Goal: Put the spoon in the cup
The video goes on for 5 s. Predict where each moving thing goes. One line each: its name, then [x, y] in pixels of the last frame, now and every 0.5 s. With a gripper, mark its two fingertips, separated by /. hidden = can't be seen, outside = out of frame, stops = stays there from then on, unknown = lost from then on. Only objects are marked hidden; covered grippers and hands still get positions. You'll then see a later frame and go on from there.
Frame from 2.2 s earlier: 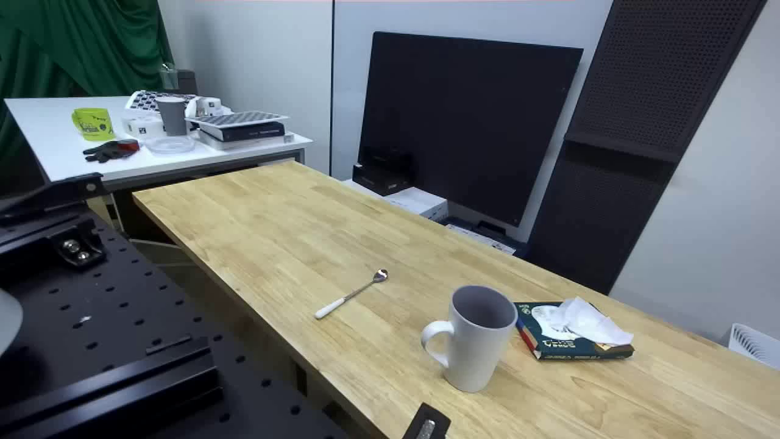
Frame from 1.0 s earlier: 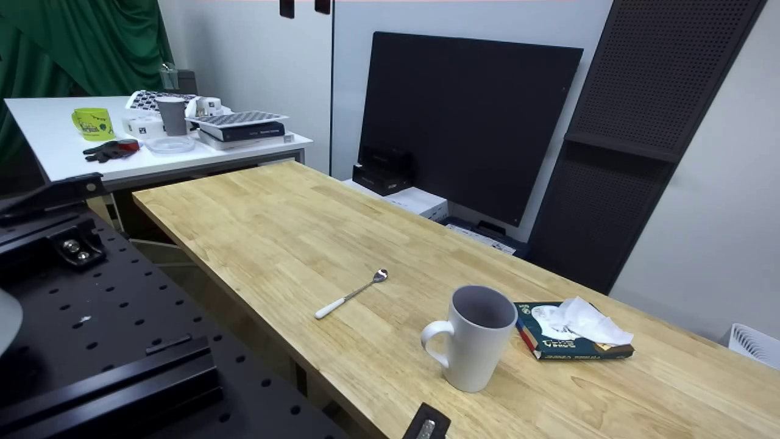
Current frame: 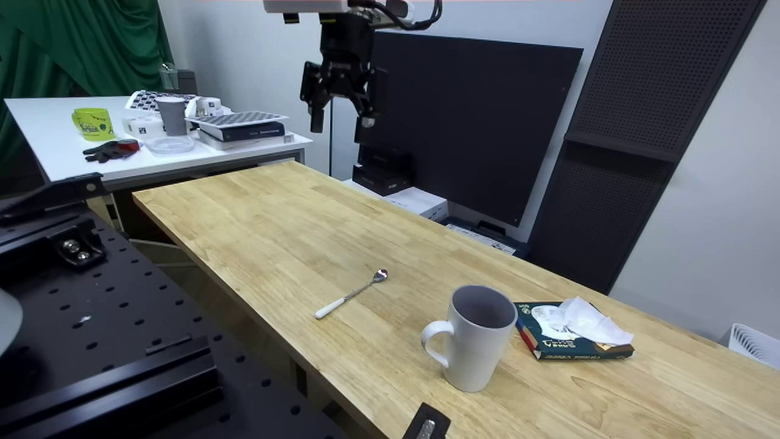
gripper: [360, 142]/[319, 132] [365, 149]/[324, 140] [366, 149]/[325, 140] [355, 191]/[314, 179] [358, 241]/[318, 225] [361, 268]/[320, 251] [362, 280]/[321, 264] [363, 280]/[322, 265] [361, 282]/[322, 264] [358, 295]/[321, 275] [350, 307]/[313, 287]

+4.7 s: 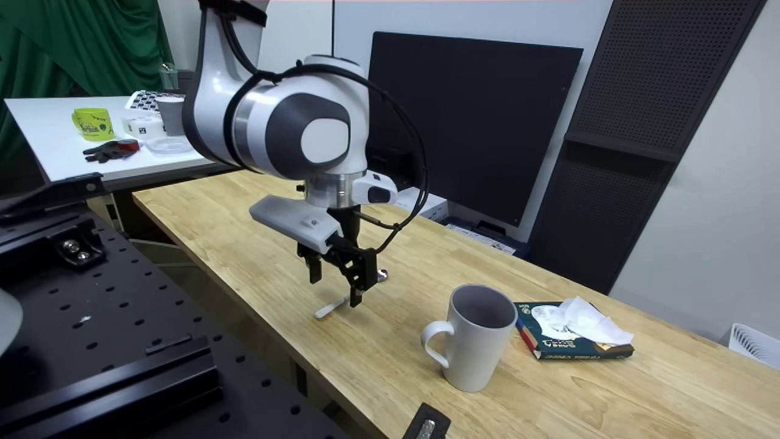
metal spoon with white handle: [351, 294] [351, 294] [352, 295] [353, 296] [372, 295] [396, 294] [426, 258] [453, 198] [458, 161] [446, 177] [407, 277]
gripper: [355, 302]/[318, 281] [348, 310]/[310, 290] [346, 316]/[311, 297] [340, 318]/[323, 309] [340, 322]/[332, 317] [373, 320]/[364, 315] [414, 276]/[404, 271] [442, 206]/[429, 202] [449, 122]/[434, 116] [433, 158]/[421, 147] [384, 278]/[377, 264]

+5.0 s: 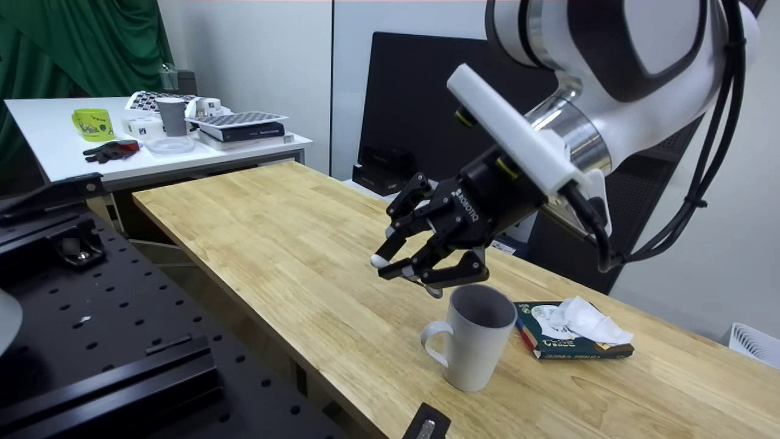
metal spoon with white handle: [407, 277] [413, 263] [414, 250] [432, 255] [467, 266] [468, 278] [479, 293] [473, 284] [464, 288] [466, 297] [466, 302]
gripper: [384, 278]/[377, 264] [394, 269]/[386, 256] [391, 247]/[384, 234] [414, 255]/[405, 240] [447, 267]/[437, 250] [447, 280]/[437, 262] [458, 295]/[448, 276] [457, 284]/[448, 267] [443, 290]/[435, 272] [444, 298]/[436, 281] [443, 304]/[437, 286]

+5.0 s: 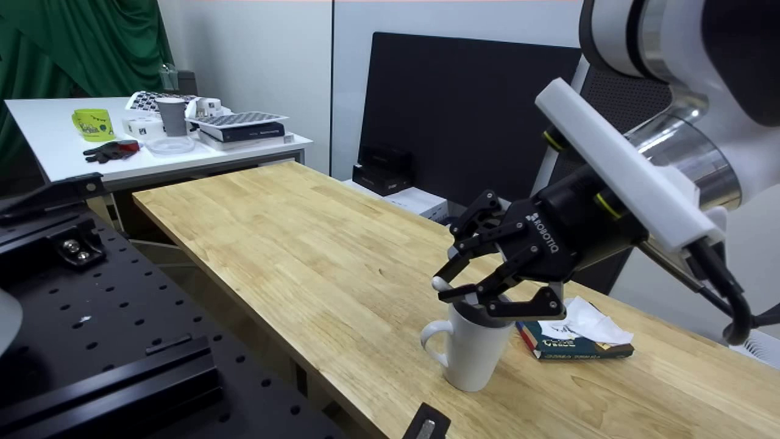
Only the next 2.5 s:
metal spoon with white handle: [466, 302] [461, 304] [487, 310] stops
gripper: [443, 304]/[437, 286] [444, 311]/[435, 287] [466, 324]/[440, 264] [480, 322]/[429, 265] [457, 271]/[403, 243] [422, 226]/[376, 212]

